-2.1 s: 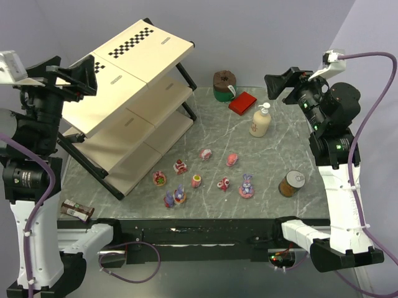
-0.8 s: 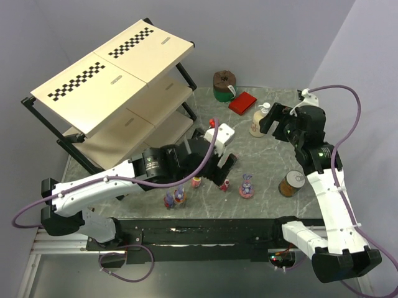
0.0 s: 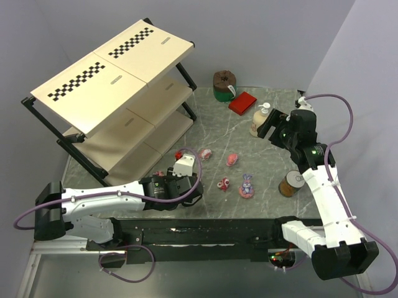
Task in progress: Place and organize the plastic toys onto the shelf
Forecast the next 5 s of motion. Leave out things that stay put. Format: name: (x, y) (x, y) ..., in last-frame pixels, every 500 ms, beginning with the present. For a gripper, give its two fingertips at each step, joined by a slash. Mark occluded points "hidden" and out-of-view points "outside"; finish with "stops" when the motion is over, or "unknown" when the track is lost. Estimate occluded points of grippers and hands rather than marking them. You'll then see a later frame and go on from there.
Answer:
purple bunny toy in orange cup: hidden hidden hidden (187, 117) (147, 86) (125, 68) (159, 94) (163, 94) (159, 86) (163, 61) (167, 44)
robot's left gripper: (177, 187)/(189, 189) (178, 190)/(185, 191) (186, 179)/(186, 179) (179, 94)/(179, 94) (135, 58)/(135, 58) (114, 65)/(114, 65) (150, 92)/(150, 92) (154, 93)/(154, 93) (137, 79)/(157, 91) (81, 75)/(115, 81) (95, 85)/(128, 87)
robot's right gripper: (259, 129)/(277, 137) (259, 131)/(278, 139) (260, 130)/(279, 138) (257, 124)/(276, 132) (251, 109)/(271, 113) (189, 95)/(204, 74) (161, 111)/(170, 78) (146, 105)/(158, 78) (148, 88)/(156, 76) (146, 59)/(156, 50) (153, 36)/(162, 28)

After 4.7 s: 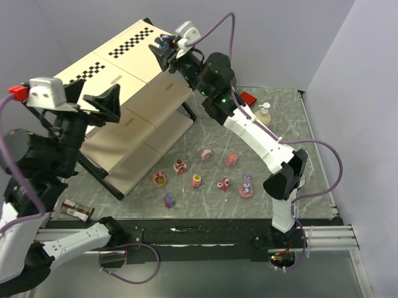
purple bunny toy in orange cup: (166, 47) (167, 42) stops
robot's left gripper: (84, 80)/(117, 84) (93, 87)/(126, 87) (85, 82)/(119, 82) (87, 84)/(121, 84) (86, 84)/(121, 84) (94, 79)/(128, 83) (121, 81)/(151, 92) (159, 94)/(183, 108) (143, 99)/(168, 111) (153, 123)/(174, 134) (172, 178)/(189, 185)
robot's right gripper: (149, 45)/(159, 36) (154, 38)/(163, 30) (153, 36)/(161, 29) (153, 35)/(164, 26) (151, 36)/(168, 25) (156, 43)/(176, 30) (219, 76)/(244, 73) (220, 140)/(242, 138) (176, 199)/(186, 183) (172, 197)/(183, 182) (194, 175)/(211, 168)

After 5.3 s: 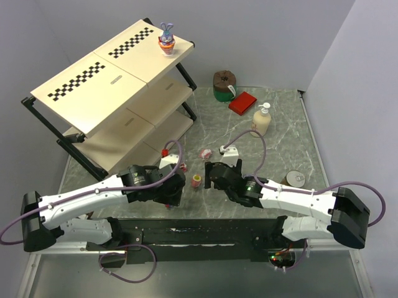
small purple bunny toy: (169, 201) hidden (170, 196) (177, 183) (185, 168) (184, 168) (180, 155) (164, 112) (142, 72) (133, 67) (134, 68)
robot's left gripper: (161, 196)/(178, 200) (167, 195)/(177, 196) (170, 194)/(172, 195) (171, 179)/(171, 179) (178, 164)/(178, 164) (178, 167)/(178, 167) (161, 157)/(183, 164) (111, 119)/(133, 125) (88, 111)/(114, 114) (60, 120)/(87, 111) (53, 123)/(80, 113)
robot's right gripper: (207, 175)/(226, 173) (211, 176)/(230, 175) (212, 177)/(232, 176) (202, 172)/(221, 168) (185, 174)/(199, 156) (178, 180)/(188, 163) (176, 170)/(183, 160) (161, 107)/(171, 97) (133, 76)/(142, 67) (126, 74)/(135, 66) (126, 76)/(135, 68)

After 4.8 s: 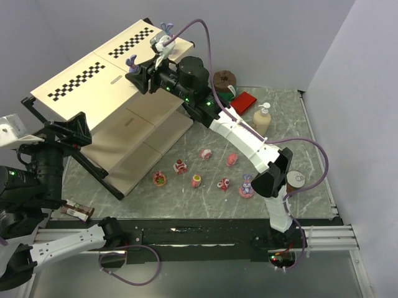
purple bunny toy on pink donut: (247, 187) (247, 187) (247, 187) (247, 187) (247, 187) (247, 187) (247, 187) (247, 187) (246, 186) (238, 168) (219, 105)
robot's left gripper: (54, 122)/(82, 112) (54, 125)/(81, 115) (55, 125)/(82, 116) (75, 114)/(104, 113) (159, 109)/(183, 124) (222, 157)/(235, 173) (237, 175)/(247, 186) (240, 175)/(248, 182) (244, 175)/(247, 178) (237, 157)/(237, 157) (206, 92)/(206, 92)
robot's right gripper: (126, 75)/(135, 67) (125, 77)/(136, 67) (124, 81)/(140, 66) (138, 77)/(158, 60) (218, 103)/(240, 104) (259, 140)/(278, 151) (288, 148)/(305, 161) (287, 149)/(305, 163) (283, 147)/(302, 159) (265, 136)/(285, 144) (225, 115)/(244, 101)

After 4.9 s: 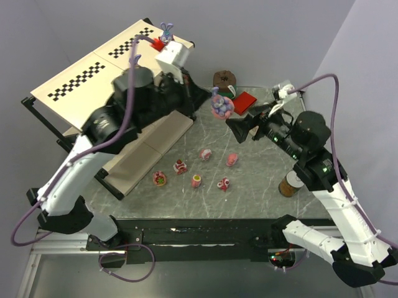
purple bunny toy on pink donut: (221, 104) (203, 106) (184, 108) (173, 109) (163, 99) (127, 97) (101, 98) (95, 98) (90, 97) (86, 97) (83, 97)
robot's left gripper: (210, 94)/(210, 94) (190, 101)/(190, 101) (163, 102)/(163, 102) (160, 102)/(160, 102) (134, 98)/(156, 101) (50, 117)/(74, 105) (38, 136)/(61, 122) (46, 138)/(70, 126) (47, 139)/(71, 126) (45, 140)/(69, 127) (42, 135)/(62, 121)
robot's right gripper: (227, 118)/(247, 108) (202, 123)/(215, 93) (168, 120)/(183, 94) (156, 113)/(167, 97) (150, 108)/(162, 92) (107, 98)/(120, 84) (79, 108)/(92, 94) (77, 101)/(91, 88) (78, 98)/(92, 85) stops

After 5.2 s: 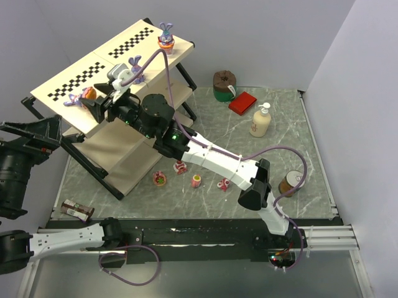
robot's left gripper: (41, 129)/(58, 115) (60, 113)/(80, 104) (58, 110)/(79, 101) (59, 111)/(80, 102) (59, 111)/(80, 102) (68, 95)/(97, 90) (123, 58)/(167, 68) (110, 55)/(150, 62) (65, 76)/(103, 75) (77, 84)/(103, 82) (86, 82)/(102, 81)
robot's right gripper: (80, 99)/(93, 85) (83, 92)/(97, 79) (81, 87)/(96, 73) (80, 96)/(94, 82) (75, 93)/(89, 78) (87, 102)/(103, 82) (145, 96)/(167, 76) (206, 89)/(229, 82) (197, 100)/(219, 91) (198, 101)/(219, 93) (200, 103)/(221, 94)

